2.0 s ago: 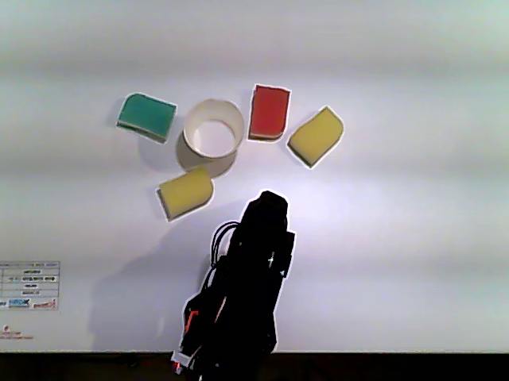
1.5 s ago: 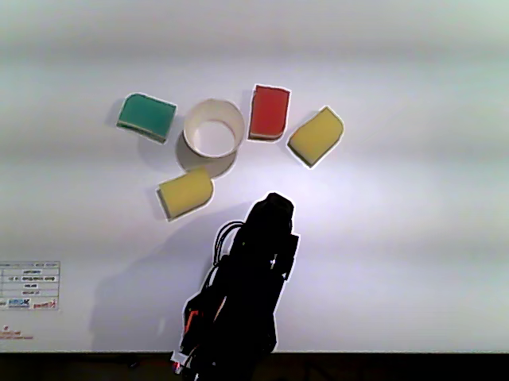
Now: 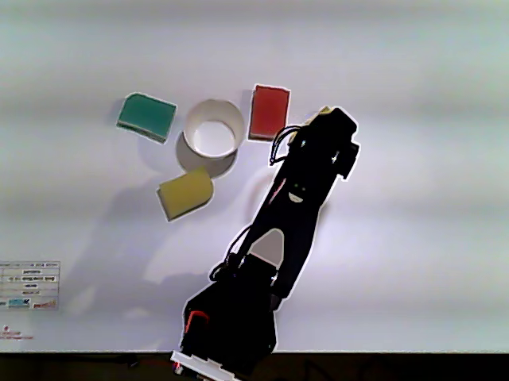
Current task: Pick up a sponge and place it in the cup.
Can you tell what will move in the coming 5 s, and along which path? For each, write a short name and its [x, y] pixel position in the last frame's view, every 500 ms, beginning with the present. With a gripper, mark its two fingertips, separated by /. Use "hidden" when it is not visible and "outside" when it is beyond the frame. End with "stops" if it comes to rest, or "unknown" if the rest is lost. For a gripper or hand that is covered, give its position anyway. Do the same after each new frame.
yellow sponge: [316, 137] hidden [316, 137] [316, 137] [317, 136] [331, 123] [344, 109] [358, 96] [348, 87] [338, 77] [302, 78]
black robot gripper: [306, 130]/[336, 149] [304, 120]/[335, 141] [306, 127]/[334, 148] [309, 129]/[332, 149] [311, 129]/[329, 147] [322, 118]/[341, 134] [334, 106]/[352, 122] [345, 94]/[363, 110] [335, 85]/[354, 100] [325, 76]/[345, 90] [289, 79]/[312, 92]

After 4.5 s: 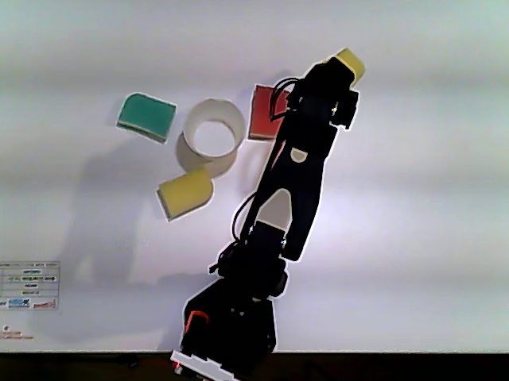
yellow sponge: [338, 77] [302, 78] [256, 100] [234, 118] [227, 133] [224, 128] stops
black robot gripper: [325, 76]/[345, 90] [289, 79]/[312, 92] [244, 104]/[267, 114] [222, 120]/[245, 130] [216, 132]/[238, 142] [212, 123]/[236, 135] [209, 120]/[244, 139] [251, 129]/[282, 144] [271, 174]/[292, 184] [268, 190]/[282, 195] [261, 198]/[269, 200]

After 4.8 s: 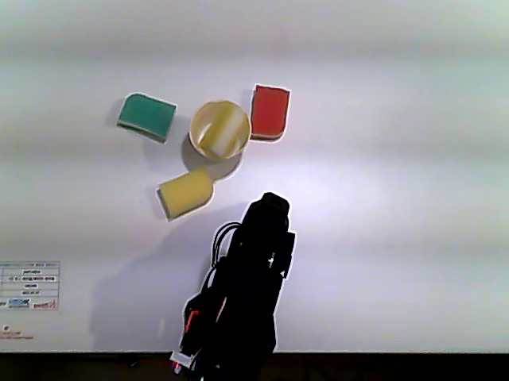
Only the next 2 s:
black robot gripper: [266, 199]/[275, 202] [252, 196]/[260, 197] stops

